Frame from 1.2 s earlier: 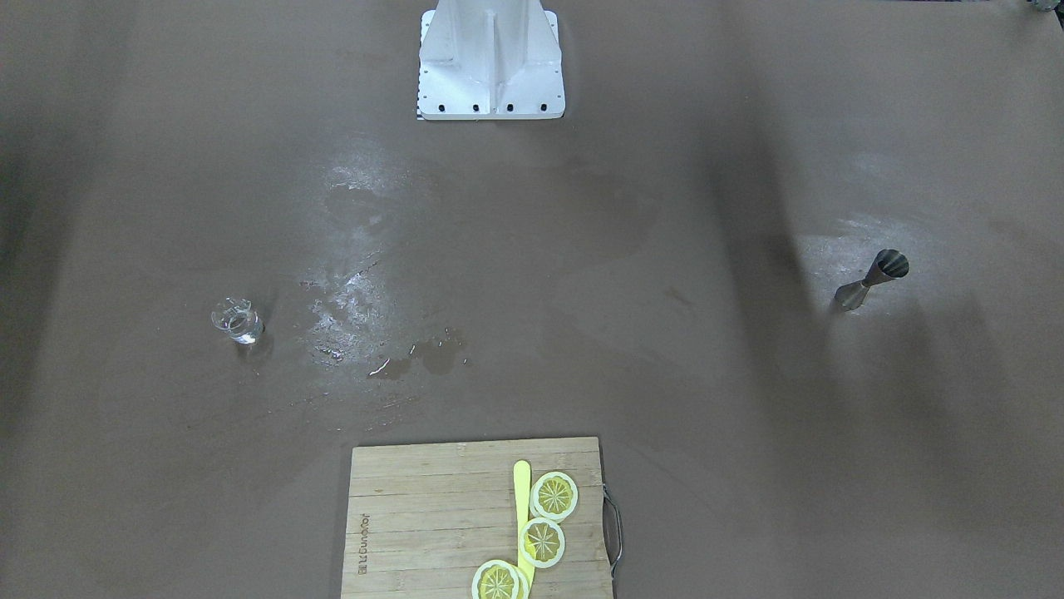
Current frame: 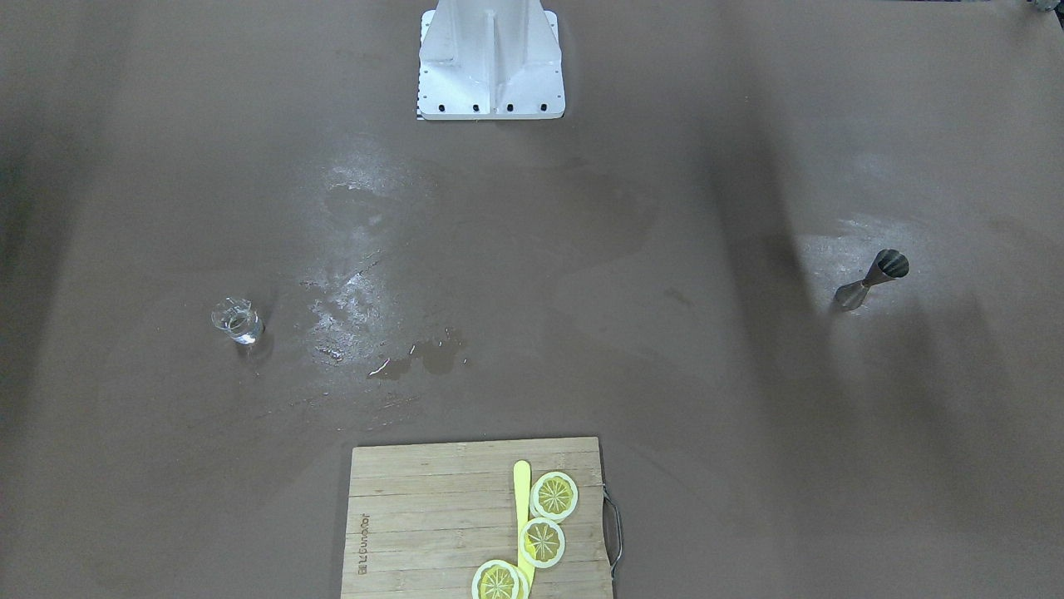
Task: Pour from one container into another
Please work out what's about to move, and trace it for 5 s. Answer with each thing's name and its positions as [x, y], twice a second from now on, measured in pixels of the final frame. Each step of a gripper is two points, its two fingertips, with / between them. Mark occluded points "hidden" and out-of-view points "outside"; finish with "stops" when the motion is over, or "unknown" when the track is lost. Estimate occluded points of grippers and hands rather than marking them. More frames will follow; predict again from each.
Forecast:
robot's right gripper: outside outside outside outside outside outside outside outside [23, 326]/outside [91, 315]/[44, 383] [155, 290]/[125, 355]

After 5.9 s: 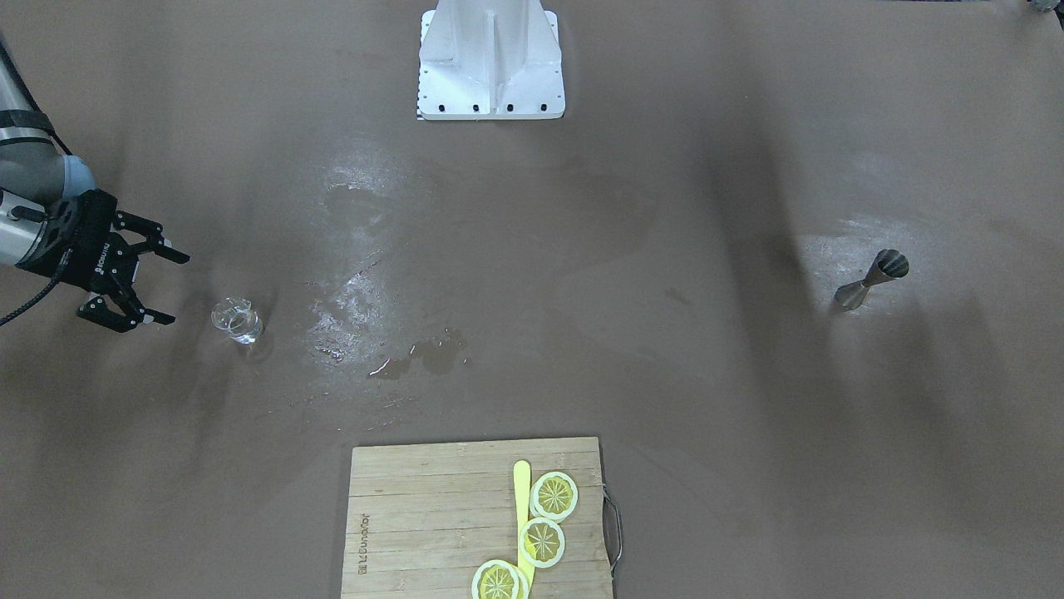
small clear glass cup: [238, 321] [238, 321] [238, 321] [238, 321] [238, 321] [238, 321] [236, 321] [233, 321] [204, 332] [168, 346] [143, 333]
robot's left gripper: outside outside outside outside outside outside outside outside outside outside/[1049, 157] outside/[1009, 184]
robot's right gripper: [186, 264]/[172, 320] [190, 286]/[179, 342] [213, 297]/[203, 353] [222, 296]/[213, 350] [236, 293]/[231, 345] [242, 293]/[236, 344] [245, 297]/[240, 343] [242, 310]/[238, 340] [225, 320]/[219, 350] [184, 337]/[176, 367] [145, 336]/[136, 367]

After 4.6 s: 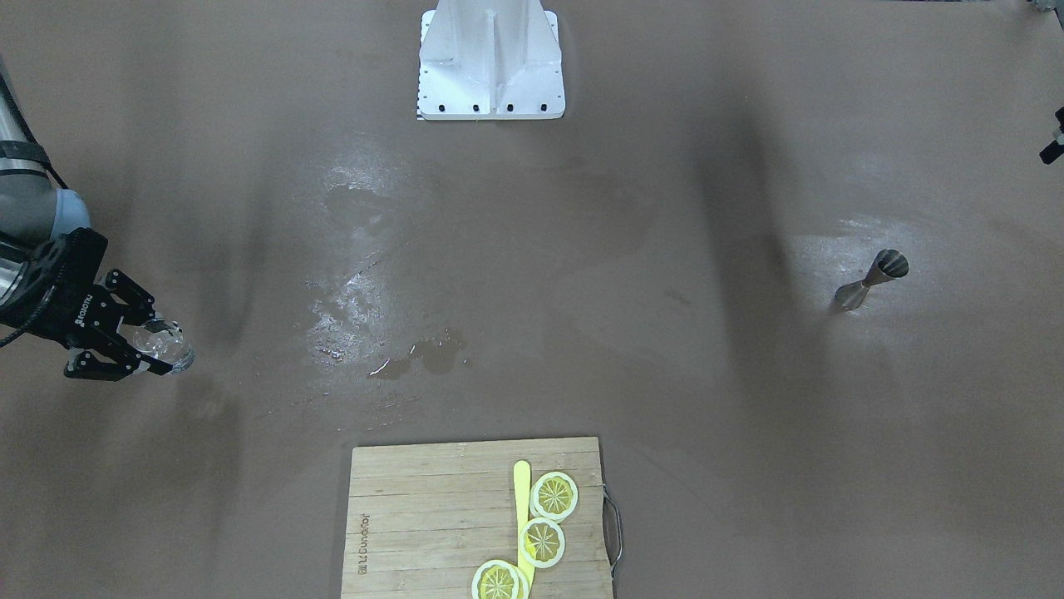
small clear glass cup: [163, 348] [140, 331] [120, 312] [145, 268] [160, 233] [161, 211] [147, 213] [134, 214] [137, 217] [144, 219] [146, 212]
robot's left gripper: outside/[1045, 162] outside/[1003, 186] [996, 207]/[945, 189] [958, 205]/[909, 185] [928, 206]/[881, 183] [907, 212]/[859, 190] [902, 213]/[853, 192] [899, 215]/[848, 199] [899, 235]/[845, 228] [879, 235]/[825, 234] [880, 244]/[827, 246]
robot's right gripper: [178, 339]/[171, 369] [141, 333]/[132, 365] [132, 307]/[123, 341] [156, 259]/[146, 294] [179, 219]/[170, 254] [176, 203]/[167, 238] [161, 206]/[149, 241] [149, 208]/[135, 242] [153, 209]/[141, 243] [162, 214]/[150, 246] [154, 204]/[142, 237]

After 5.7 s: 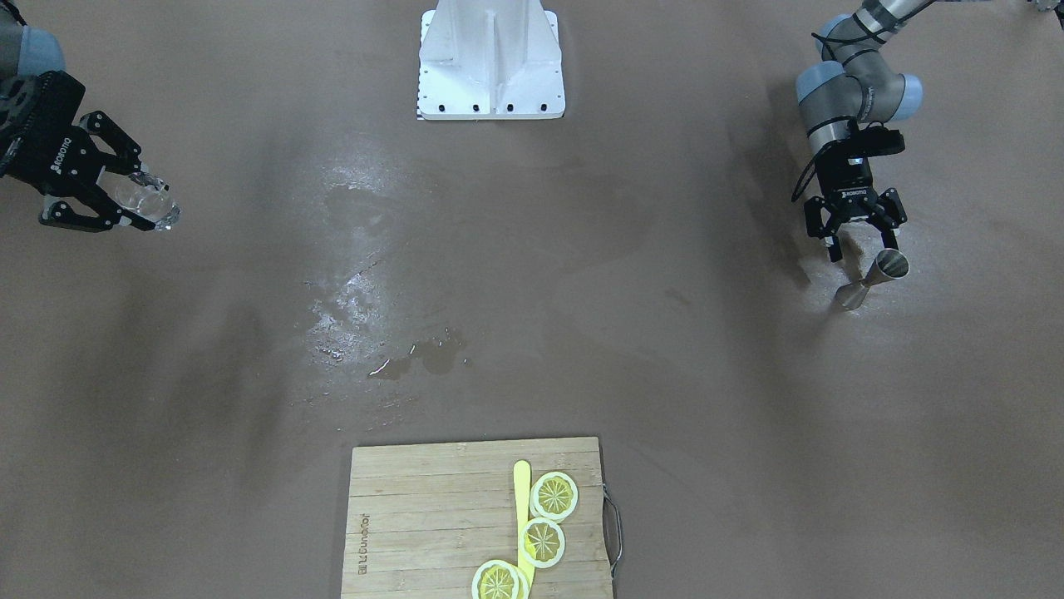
small clear glass cup: [148, 201] [143, 201] [138, 201] [133, 200] [143, 197] [153, 194] [162, 188] [164, 171] [178, 147] [192, 123] [221, 132]
metal double-cone jigger: [871, 280] [871, 280] [871, 280] [871, 280] [857, 267] [843, 255] [810, 241] [703, 227] [633, 259] [564, 290] [522, 295]
robot's left gripper: [890, 255]/[839, 262] [891, 272]/[839, 283] [900, 282]/[855, 293] [892, 287]/[857, 296] [874, 290]/[860, 293] [847, 273]/[834, 274] [791, 247]/[775, 248] [703, 257]/[687, 257] [616, 327]/[599, 326] [556, 338]/[539, 336] [522, 314]/[505, 311]
robot's right gripper: [161, 195]/[150, 228] [167, 194]/[156, 226] [150, 194]/[138, 226] [152, 193]/[140, 225] [159, 195]/[147, 227] [171, 190]/[160, 223] [181, 176]/[171, 209] [177, 166]/[167, 199] [179, 153]/[169, 185] [204, 113]/[195, 145] [227, 109]/[219, 142]

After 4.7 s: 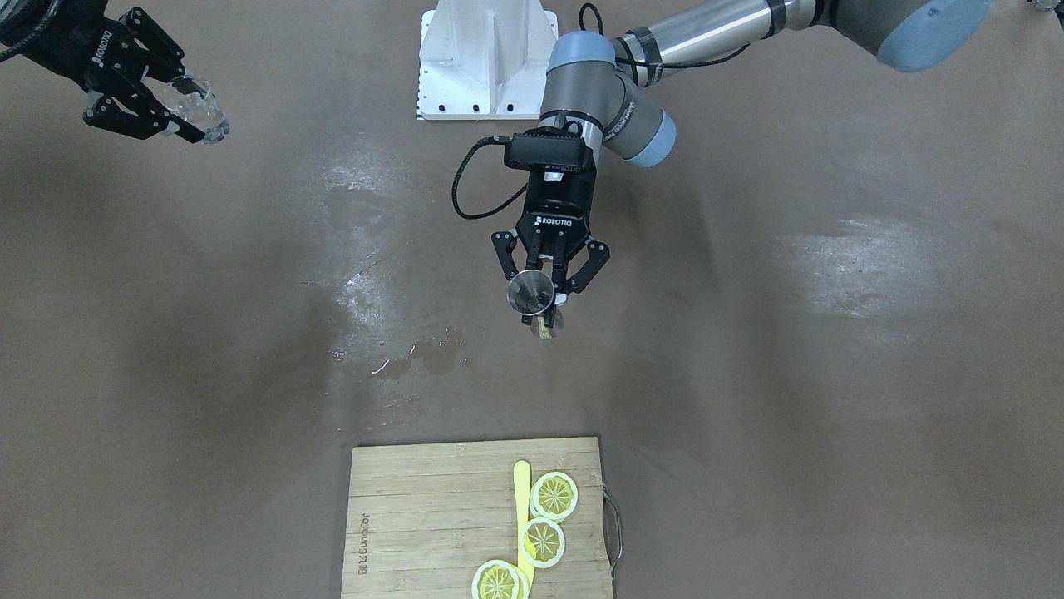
small clear glass cup: [198, 113] [237, 145] [276, 177] [308, 205] [340, 232] [370, 254] [400, 276] [421, 286] [426, 276] [431, 266] [434, 259]
metal double-cone jigger: [535, 303] [513, 290] [492, 278] [492, 276] [492, 275] [492, 275] [492, 275] [491, 274] stops
robot's left gripper: [546, 330]/[529, 328] [509, 309]/[492, 306] [501, 305]/[485, 302] [501, 303]/[484, 299] [501, 302]/[485, 299] [503, 303]/[486, 300] [501, 303]/[485, 299] [500, 301]/[484, 298] [494, 295]/[478, 291] stops
robot's right gripper: [209, 107]/[201, 139] [249, 117]/[241, 151] [284, 172]/[279, 206] [305, 215]/[304, 250] [342, 228]/[345, 264] [354, 251]/[356, 292] [401, 287]/[404, 332] [426, 282]/[432, 328] [426, 266]/[432, 308] [421, 261]/[426, 302] [415, 248]/[420, 288]

